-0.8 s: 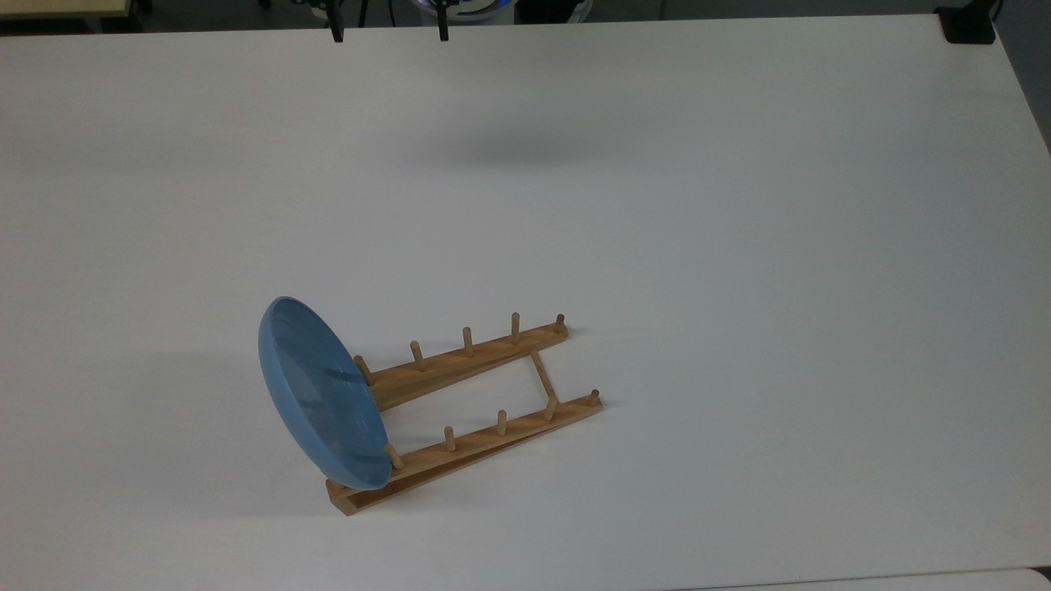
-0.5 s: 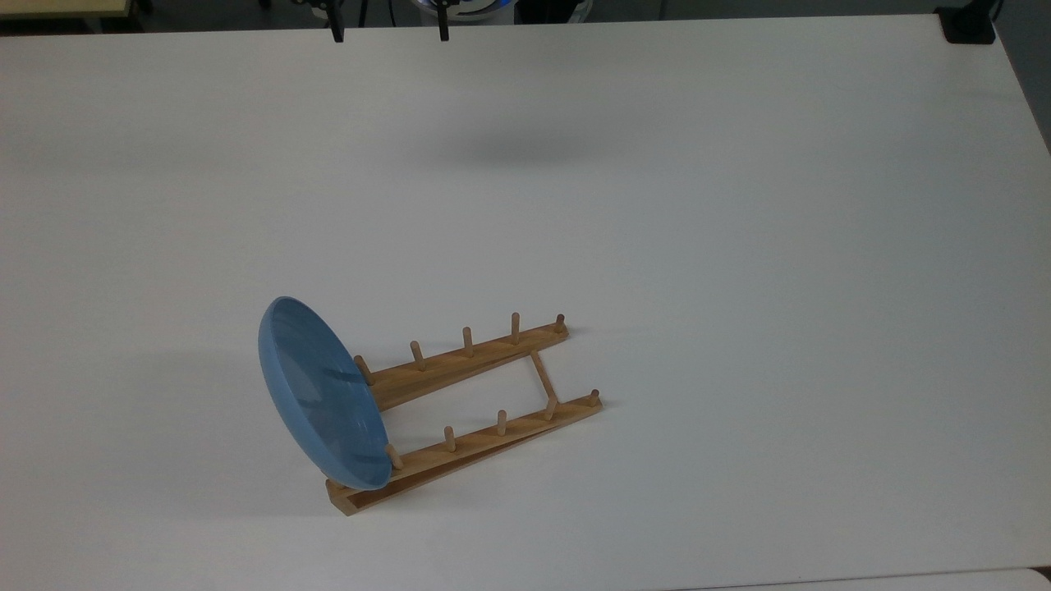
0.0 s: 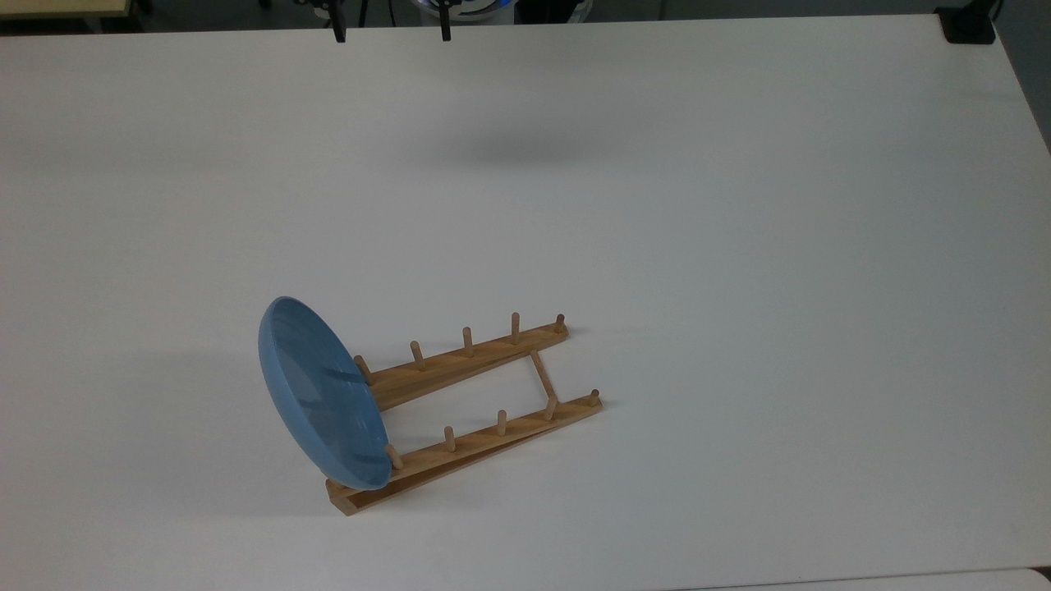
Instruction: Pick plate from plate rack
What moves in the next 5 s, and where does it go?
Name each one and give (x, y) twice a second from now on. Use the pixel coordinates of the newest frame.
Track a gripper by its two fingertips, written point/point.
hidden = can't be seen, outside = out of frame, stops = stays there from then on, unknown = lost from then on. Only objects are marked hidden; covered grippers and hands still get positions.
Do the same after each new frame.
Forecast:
blue plate: (325, 394) (325, 394) (325, 394) (325, 394) (325, 394) (325, 394) (325, 394) (326, 395) (328, 411) (323, 398) (318, 334)
gripper: (347, 39)/(442, 39) (347, 39)/(443, 39) (346, 40)/(442, 39) (334, 74)/(428, 62) (269, 131)/(373, 132) (259, 246)/(357, 258) (236, 294)/(323, 308) (249, 321)/(308, 331) (269, 328)/(279, 330) (247, 320)/(255, 321) (222, 277)/(228, 278)

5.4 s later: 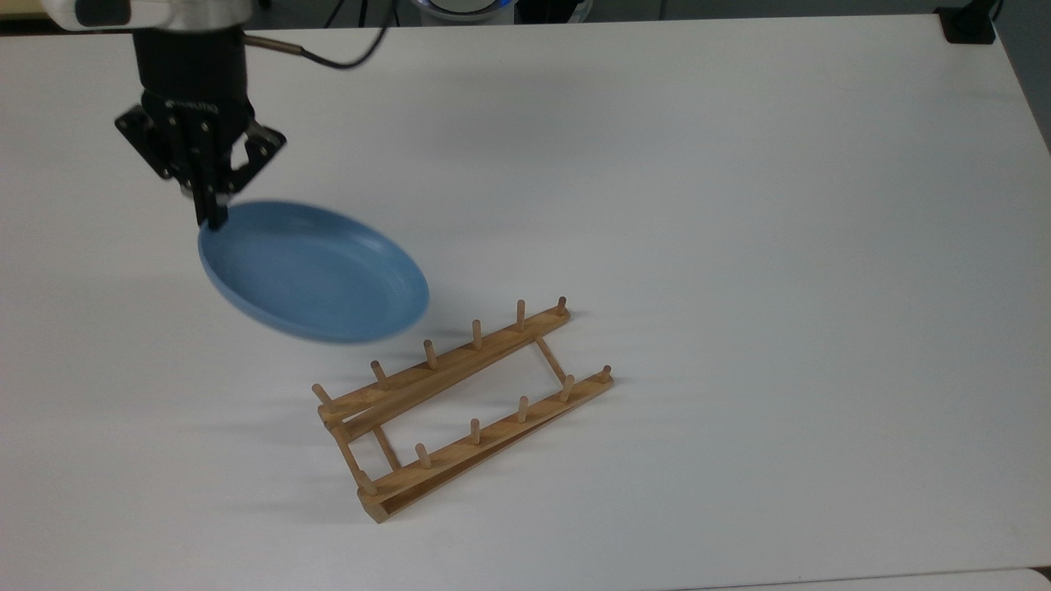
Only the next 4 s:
blue plate: (314, 271) (340, 146) (349, 135) (365, 175) (371, 190) stops
gripper: (209, 223)/(213, 224) (244, 131)/(248, 131) (264, 141)/(268, 141) (287, 188)/(290, 187) (292, 205)/(303, 204) (242, 175)/(307, 170) (262, 73)/(347, 74) outside outside

